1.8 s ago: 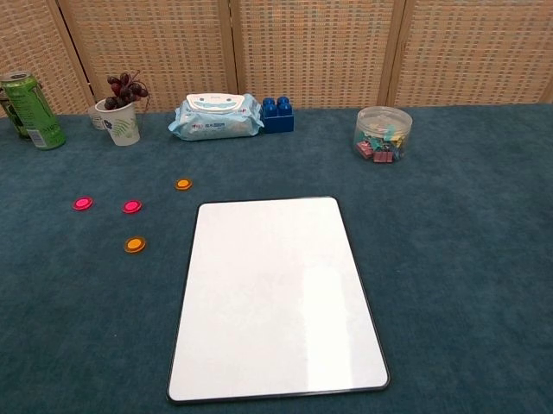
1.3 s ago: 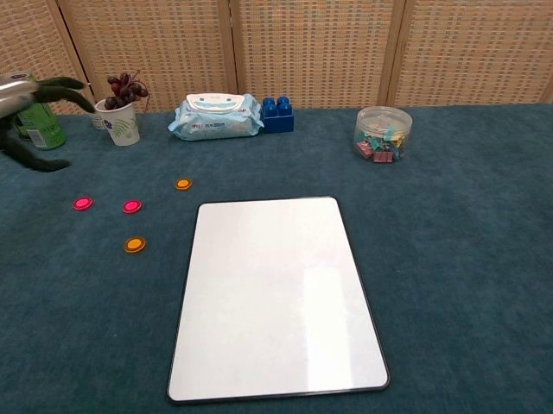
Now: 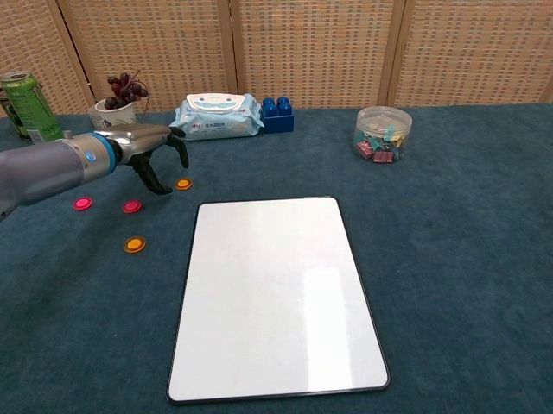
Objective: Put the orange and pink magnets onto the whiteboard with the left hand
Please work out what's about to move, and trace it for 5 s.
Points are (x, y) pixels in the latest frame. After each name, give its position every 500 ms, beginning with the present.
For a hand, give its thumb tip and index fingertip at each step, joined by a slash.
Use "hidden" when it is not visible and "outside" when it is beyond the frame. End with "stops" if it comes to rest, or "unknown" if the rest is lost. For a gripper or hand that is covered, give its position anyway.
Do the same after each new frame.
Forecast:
orange round magnet: (183, 184) (183, 184) (180, 183) (183, 179) (205, 198) (222, 224) (225, 231) stops
orange round magnet: (135, 245) (135, 245) (135, 245) (135, 245) (135, 245) (135, 245) (135, 245) (135, 245) (135, 245) (150, 242) (176, 238)
left robot hand: (171, 190)/(186, 166) (182, 194)/(193, 179) (181, 191)/(188, 178) (184, 186)/(191, 173) (206, 206)/(214, 192) (213, 235)/(242, 184) (168, 244)/(199, 198) (136, 248)/(158, 222) (130, 254)/(149, 232) (144, 253)/(159, 234) (170, 248)/(183, 230)

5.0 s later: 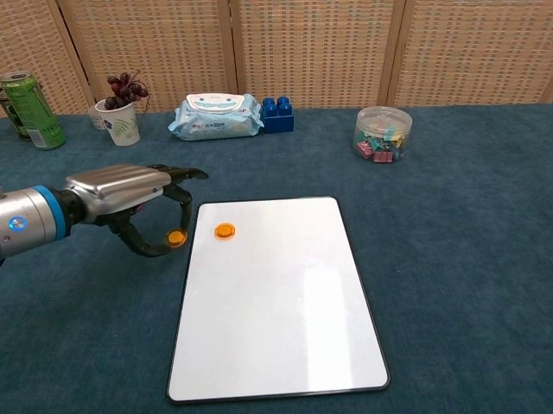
orange round magnet: (176, 238) (206, 253) (215, 258) stops
pink round magnet: (132, 206) hidden hidden (132, 206) (132, 206) (132, 206) (136, 205) (177, 203) (239, 214) (264, 236) (264, 236)
left robot hand: (170, 248)/(183, 230) (201, 266)/(227, 226) (185, 248)/(226, 190) (138, 205)/(165, 171) (120, 205)/(140, 180) (124, 214)/(140, 195) (130, 214)/(142, 199) (171, 211)/(183, 198) (232, 220)/(250, 200) (255, 237)/(282, 203) (204, 209)/(226, 178)

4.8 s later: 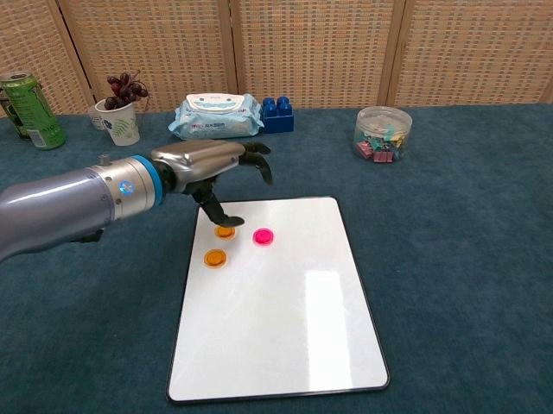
pink round magnet: hidden (83, 204) (83, 204) (83, 204) (83, 204) (84, 203) (105, 194) (182, 197) (247, 245) (253, 255) (254, 260)
left robot hand: (244, 221)/(270, 183) (143, 191)/(162, 170) (72, 195)/(86, 177) (72, 204)/(86, 187) (74, 212)/(88, 194) (82, 211)/(90, 197) (103, 202)/(112, 188) (179, 206)/(190, 191) (244, 255)/(256, 239) (250, 266)/(262, 249) (251, 271)/(262, 254)

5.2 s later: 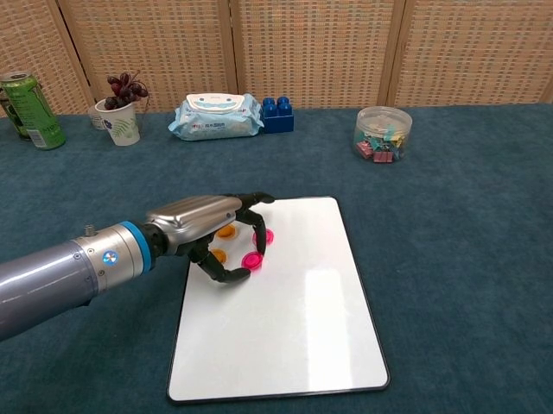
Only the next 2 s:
pink round magnet: (252, 260) (252, 260) (261, 262) (266, 263) (266, 263)
left robot hand: (250, 272)/(261, 254) (250, 272)/(261, 254) (258, 272)/(274, 243) (247, 259)/(284, 179) (190, 213)/(227, 116)

